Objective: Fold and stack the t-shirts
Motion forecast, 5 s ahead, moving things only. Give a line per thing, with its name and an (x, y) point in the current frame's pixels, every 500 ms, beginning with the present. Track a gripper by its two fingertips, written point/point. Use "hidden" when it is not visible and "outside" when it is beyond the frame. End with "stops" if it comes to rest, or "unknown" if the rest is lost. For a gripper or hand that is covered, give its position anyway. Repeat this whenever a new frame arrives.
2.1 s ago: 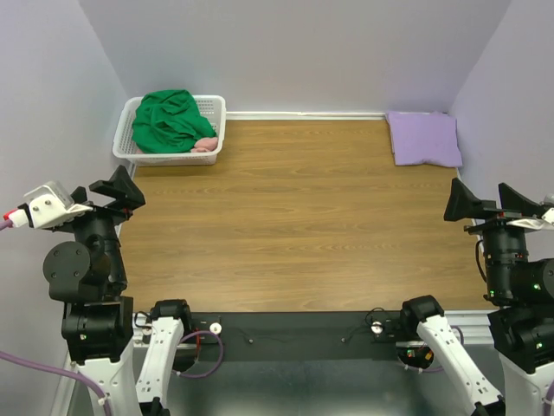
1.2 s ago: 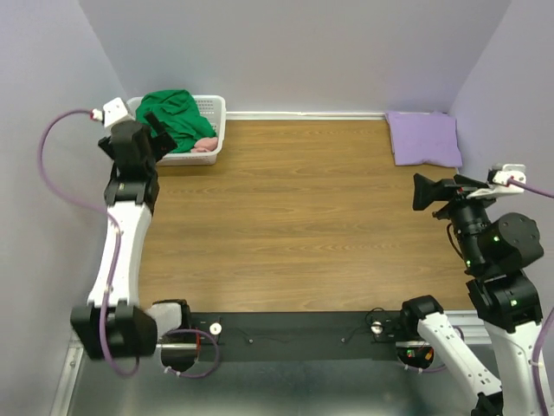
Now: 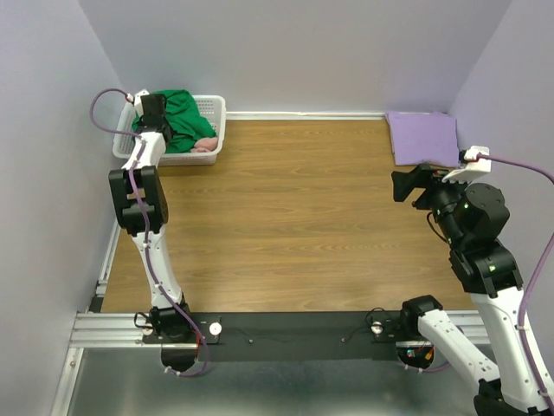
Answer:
green t-shirt: (171, 122) (194, 88) (318, 135) (300, 218) (303, 218) (303, 218) (313, 209) (337, 188) (341, 195) (342, 198) (348, 196)
robot's left gripper: (162, 135)/(162, 135) (178, 44)/(178, 44) (282, 67)/(282, 67) (255, 190)/(280, 189) (294, 219)/(319, 225) (287, 217)/(313, 224) (278, 210)/(304, 216) (262, 182)/(290, 187) (266, 196)/(292, 203) (288, 211)/(310, 217) (297, 212)/(307, 215)
robot's right gripper: (393, 171)/(426, 174) (391, 174)/(423, 175) (391, 175)/(424, 176) (365, 187)/(394, 186) (349, 220)/(371, 224) (343, 210)/(359, 220) (344, 192)/(344, 192) (364, 101)/(364, 101) (343, 116)/(343, 116) (352, 113)/(352, 113) (353, 125)/(353, 125)

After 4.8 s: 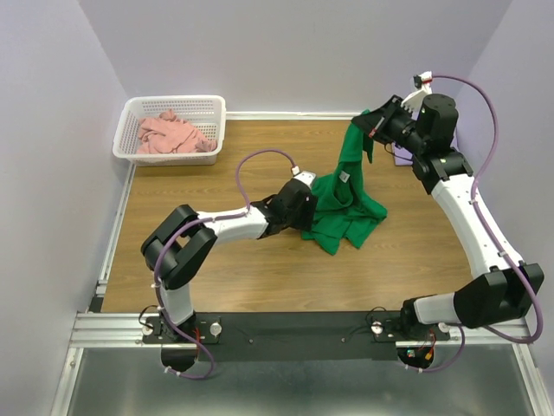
green t-shirt: (343, 199) (355, 190) (378, 184) (372, 195) (323, 223) (319, 222) (319, 218) (322, 213) stops
robot's left gripper: (295, 215)/(312, 220) (295, 213)/(295, 213) (343, 191)/(343, 191) (318, 181)/(318, 181) (246, 222)/(246, 222) (228, 227)/(228, 227) (218, 230)/(218, 230) (220, 227)/(220, 227) (183, 218)/(209, 204) (241, 211)/(269, 211) (252, 209)/(271, 211)
robot's right gripper: (353, 119)/(353, 119) (367, 123)/(367, 123) (472, 67)/(472, 67) (389, 49)/(390, 49) (297, 156)/(317, 153) (381, 214)/(385, 216) (389, 211)/(391, 213) (396, 164)/(397, 165) (376, 157)/(389, 164) (366, 218)/(378, 226) (367, 226)/(379, 234)

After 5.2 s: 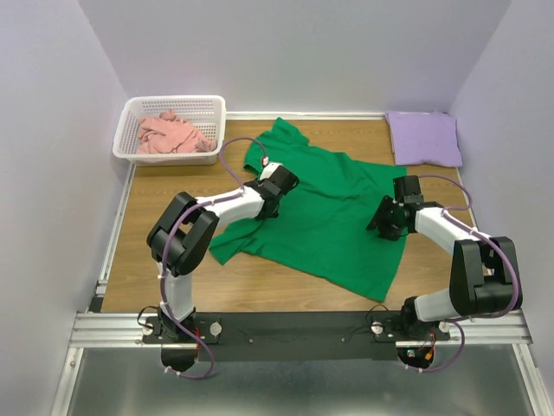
green t-shirt: (322, 211) (317, 207) (313, 200) (313, 200) (314, 200) (315, 194) stops
robot's left gripper: (257, 210)/(266, 211) (225, 191)/(225, 191) (201, 190)/(224, 187) (208, 219)/(227, 212) (226, 234)/(230, 232) (209, 217)/(212, 215) (204, 211)/(226, 204) (229, 252)/(253, 242) (238, 259)/(256, 251) (238, 258)/(254, 251) (253, 251)/(253, 251)
robot's right gripper: (367, 227)/(380, 235) (373, 219)/(385, 227) (391, 204)/(405, 213) (372, 213)/(388, 221) (371, 233)/(382, 239) (382, 219)/(393, 225) (378, 205)/(392, 212) (370, 206)/(391, 216) (367, 211)/(389, 221) stops

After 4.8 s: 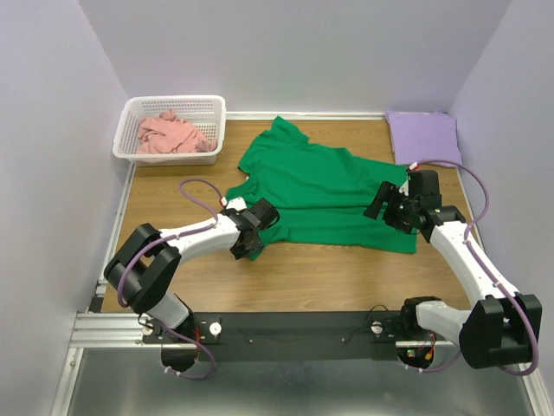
green t-shirt: (313, 194) (313, 194) (319, 200) (320, 201) (316, 198) (311, 190) (310, 188) (310, 188) (309, 187) (306, 173) (301, 134)
robot's left gripper: (243, 256)/(253, 252) (246, 251)/(246, 251) (218, 222)/(218, 222) (227, 221)/(227, 221) (227, 223)/(227, 223) (238, 218)/(238, 218) (242, 216)/(242, 216) (241, 217)/(241, 217) (239, 216)/(239, 216) (216, 187)/(216, 187) (148, 77)/(148, 77)
robot's right gripper: (364, 213)/(387, 222) (369, 217)/(393, 227) (394, 228)/(414, 245) (388, 250)/(397, 261) (388, 224)/(397, 232) (400, 206)/(417, 219) (399, 236)/(414, 250) (397, 233)/(411, 245) (403, 233)/(405, 236) (415, 186)/(415, 186) (475, 78)/(475, 78)

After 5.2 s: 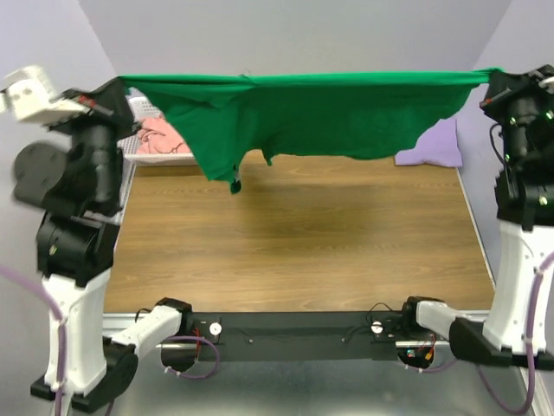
green t-shirt: (299, 118) (283, 176) (316, 218) (316, 222) (319, 222) (320, 228) (320, 234) stops
robot's left gripper: (111, 78)/(111, 78) (53, 80)/(53, 80) (200, 127)/(200, 127) (231, 135)/(231, 135) (229, 146)/(229, 146) (231, 156)/(231, 156) (234, 176)/(234, 176) (236, 191)/(236, 191) (237, 206)/(237, 206) (248, 204)/(248, 204) (255, 219)/(255, 219)
robot's right gripper: (500, 72)/(500, 72) (505, 74)/(505, 74) (422, 139)/(422, 139) (400, 164)/(400, 164) (409, 142)/(409, 142) (408, 149)/(408, 149) (411, 156)/(411, 156) (412, 182)/(412, 182) (412, 195)/(412, 195) stops

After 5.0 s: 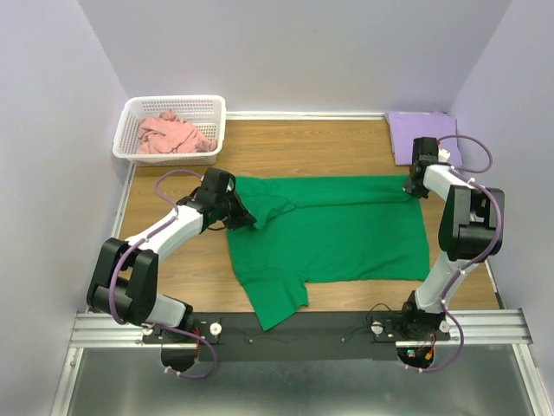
robot's left gripper: (256, 220)/(256, 220) (243, 239)/(261, 221) (217, 197)/(239, 184) (218, 185)/(238, 177) (221, 188)/(236, 183) (226, 186)/(230, 184) (226, 185)/(226, 185) (222, 187)/(228, 185) (218, 175)/(242, 167) (251, 213)/(277, 217) (258, 224)/(273, 229)
robot's right gripper: (414, 194)/(414, 194) (410, 189)/(426, 198) (423, 172)/(436, 180) (411, 176)/(420, 181) (407, 177)/(417, 182) (406, 175)/(414, 179) (411, 177)/(411, 177) (413, 177)/(414, 178) (415, 161)/(423, 167) (327, 193)/(341, 203) (321, 195)/(332, 206)

